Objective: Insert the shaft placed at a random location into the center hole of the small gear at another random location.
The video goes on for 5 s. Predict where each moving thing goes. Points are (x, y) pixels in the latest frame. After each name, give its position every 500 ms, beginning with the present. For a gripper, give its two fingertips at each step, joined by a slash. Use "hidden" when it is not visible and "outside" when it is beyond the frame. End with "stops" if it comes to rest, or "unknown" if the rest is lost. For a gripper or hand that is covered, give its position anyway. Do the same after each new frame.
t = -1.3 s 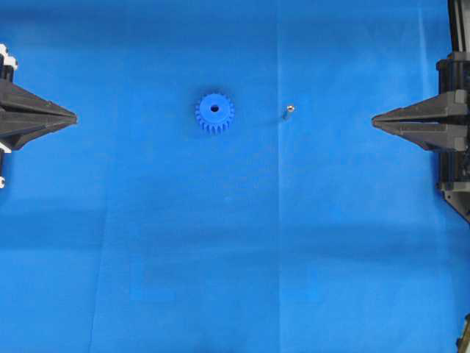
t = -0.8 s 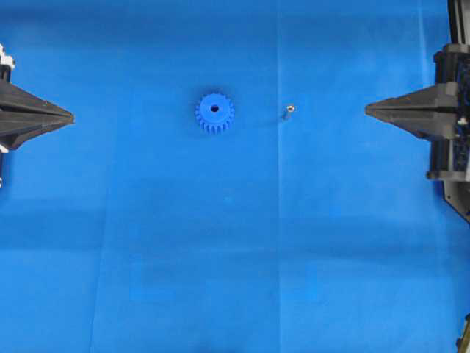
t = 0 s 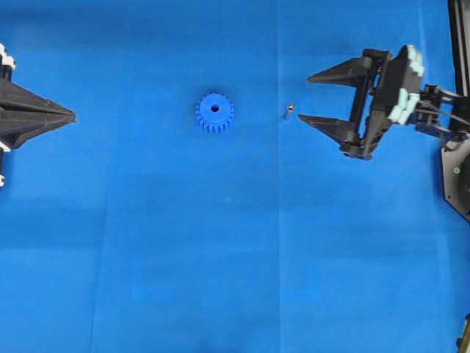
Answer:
small metal shaft: (289, 112) (289, 112) (289, 112) (288, 105) (285, 99) (266, 95) (219, 90) (213, 93) stops
robot's right gripper: (298, 105)/(308, 68) (285, 108)/(297, 76) (286, 104)/(293, 86) (288, 99)/(289, 95) (285, 89)/(287, 85) (261, 82)/(262, 78) (211, 79)/(213, 74) (206, 81)/(207, 77) (206, 90)/(207, 86) (206, 89)/(207, 84) (204, 84)/(206, 80)

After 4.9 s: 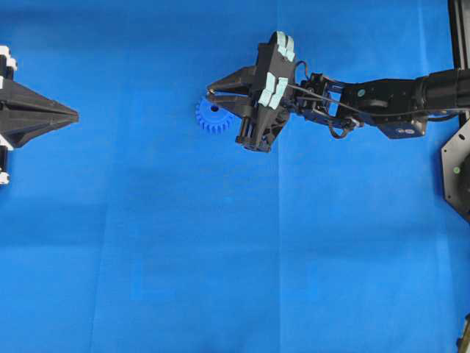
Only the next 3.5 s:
small metal shaft: (211, 95) (214, 97) (214, 101) (214, 104) (213, 106) (213, 108) (213, 111) (213, 113)
robot's right gripper: (204, 84)/(206, 79) (207, 86)/(209, 82) (208, 94)/(210, 90) (210, 97)/(211, 93) (208, 98)/(210, 94) (203, 111)/(216, 80) (199, 102)/(212, 66) (203, 83)/(216, 43)

